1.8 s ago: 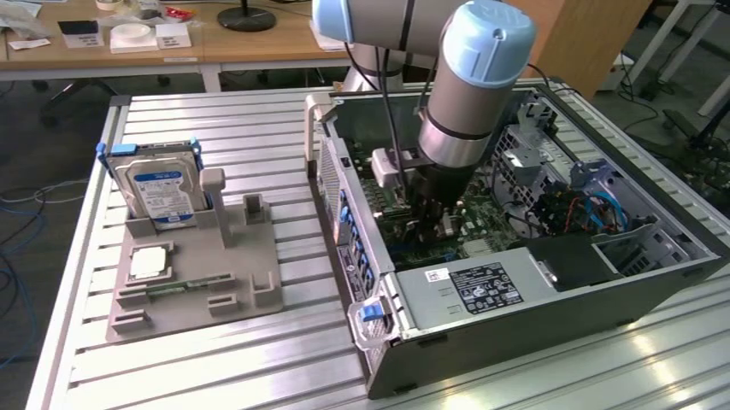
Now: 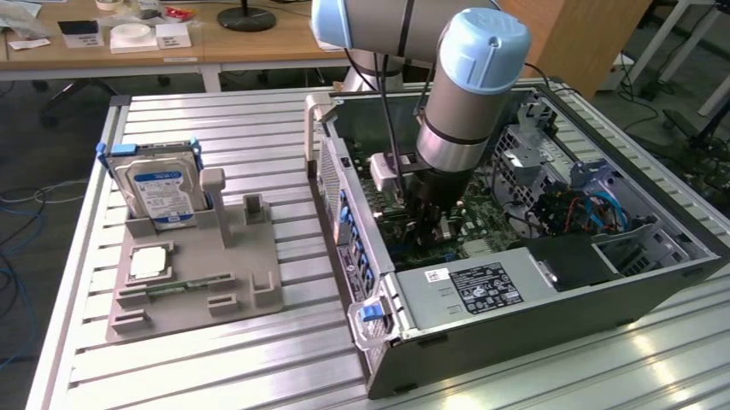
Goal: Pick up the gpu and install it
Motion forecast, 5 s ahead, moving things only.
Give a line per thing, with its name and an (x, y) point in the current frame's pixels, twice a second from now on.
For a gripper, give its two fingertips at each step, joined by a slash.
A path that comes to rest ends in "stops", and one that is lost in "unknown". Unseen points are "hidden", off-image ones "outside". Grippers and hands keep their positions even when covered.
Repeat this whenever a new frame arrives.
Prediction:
black robot gripper: (423, 245)/(420, 236) (424, 244)/(420, 233) (426, 242)/(421, 230) (427, 241)/(422, 227) (428, 238)/(423, 222) (432, 230)/(426, 214) (435, 224)/(429, 208) (437, 219)/(431, 203) stops

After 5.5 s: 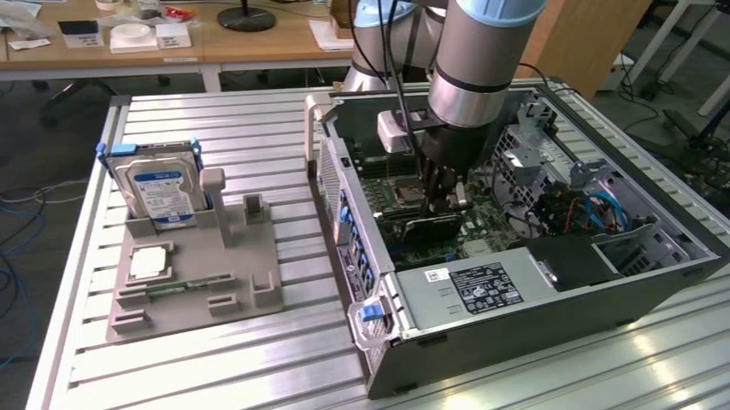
black robot gripper: (435, 214)/(432, 207) (429, 215)/(427, 208) (423, 215)/(421, 208) (417, 216)/(415, 209) (412, 216)/(409, 209) (409, 217)/(407, 210) stops

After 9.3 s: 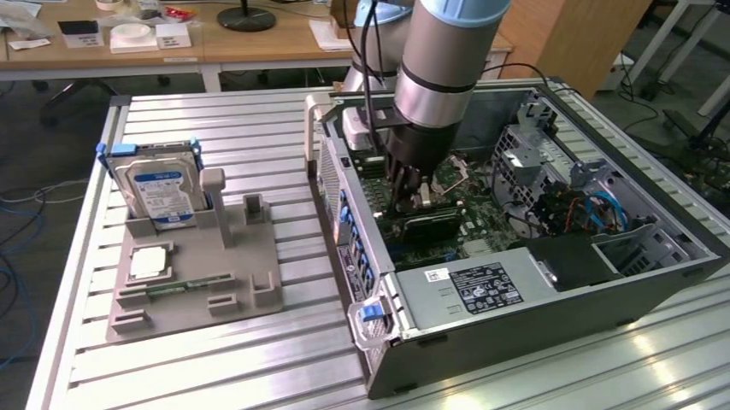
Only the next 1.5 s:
black robot gripper: (399, 212)/(397, 205) (402, 209)/(400, 202) (414, 206)/(412, 199) (431, 204)/(429, 197)

